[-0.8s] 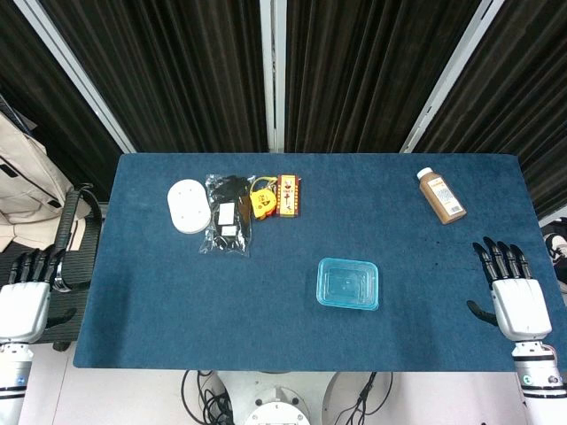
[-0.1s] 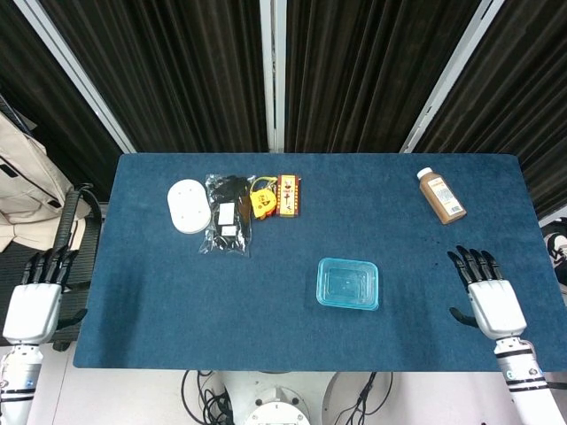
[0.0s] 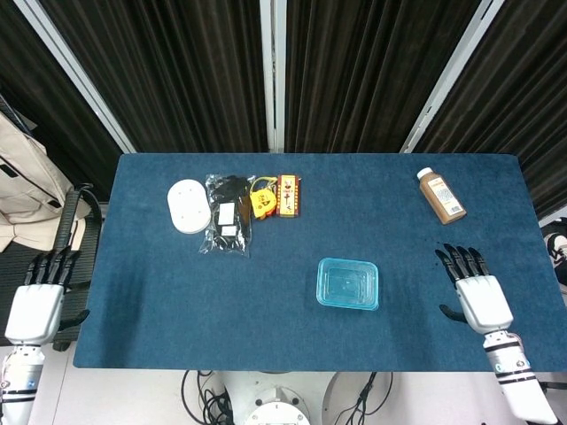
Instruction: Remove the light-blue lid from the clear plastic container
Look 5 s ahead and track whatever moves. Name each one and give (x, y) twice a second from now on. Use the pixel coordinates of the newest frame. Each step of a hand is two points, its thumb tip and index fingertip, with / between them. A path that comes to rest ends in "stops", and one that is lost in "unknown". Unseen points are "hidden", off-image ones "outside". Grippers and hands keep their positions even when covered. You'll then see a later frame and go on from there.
light-blue lid: (347, 283) (315, 283) (285, 285) (276, 288) (277, 288) (279, 287) (280, 284) (285, 278) (286, 273) stops
clear plastic container: (347, 284) (315, 284) (285, 286) (276, 289) (277, 288) (279, 287) (280, 284) (285, 278) (286, 274) stops
left robot hand: (89, 311)/(80, 251) (100, 304)/(96, 245) (119, 296)/(122, 237) (184, 302)/(206, 248) (239, 312)/(271, 261) (261, 313)/(292, 261) (261, 307)/(285, 253) (267, 298)/(286, 250) (270, 294)/(288, 245) stops
right robot hand: (440, 305)/(436, 251) (374, 293)/(358, 241) (316, 285)/(290, 237) (353, 278)/(336, 228) (409, 276)/(404, 221) (426, 282)/(425, 226) (415, 289)/(410, 234) (359, 301)/(346, 251) (316, 305)/(300, 260) (311, 301)/(285, 264) (307, 301)/(281, 266)

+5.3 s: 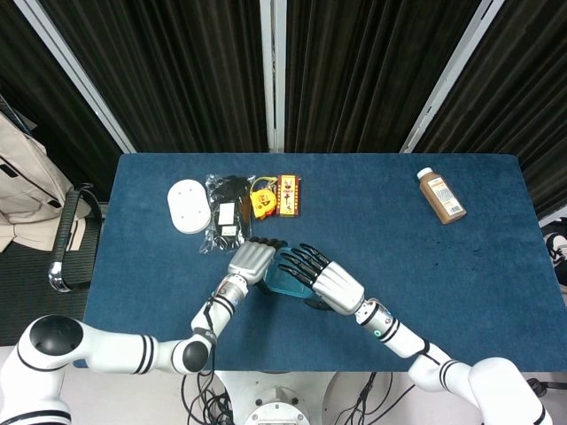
light-blue lid: (285, 271) (285, 270) (285, 268) (285, 267) (286, 267) (286, 267) (286, 269) (287, 269) (288, 266) (307, 248) (353, 221)
left robot hand: (270, 293)/(287, 243) (270, 293)/(286, 243) (268, 292)/(285, 242) (269, 290)/(285, 241) (270, 291)/(287, 241) (270, 292)/(288, 243) (269, 294)/(289, 244) (267, 296)/(290, 242) (259, 290)/(280, 233) (229, 274)/(240, 215) (182, 261)/(178, 201)
right robot hand: (305, 301)/(279, 267) (301, 299)/(276, 265) (302, 297)/(278, 261) (303, 294)/(280, 257) (304, 293)/(283, 257) (306, 293)/(284, 257) (309, 291)/(288, 254) (310, 285)/(298, 272) (311, 282)/(306, 275) (331, 268)/(327, 261) (373, 246)/(369, 234)

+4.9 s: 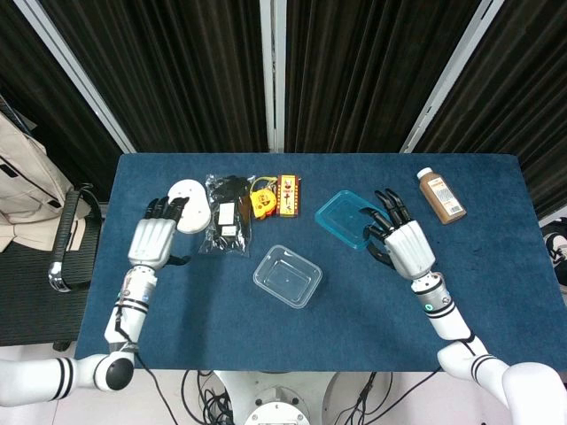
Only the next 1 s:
light-blue lid: (346, 220) (377, 228) (376, 236)
left robot hand: (190, 259)/(188, 198) (151, 271)/(141, 212) (128, 262)/(111, 202)
right robot hand: (369, 245)/(366, 236) (389, 247)/(382, 227) (402, 278)/(396, 224)

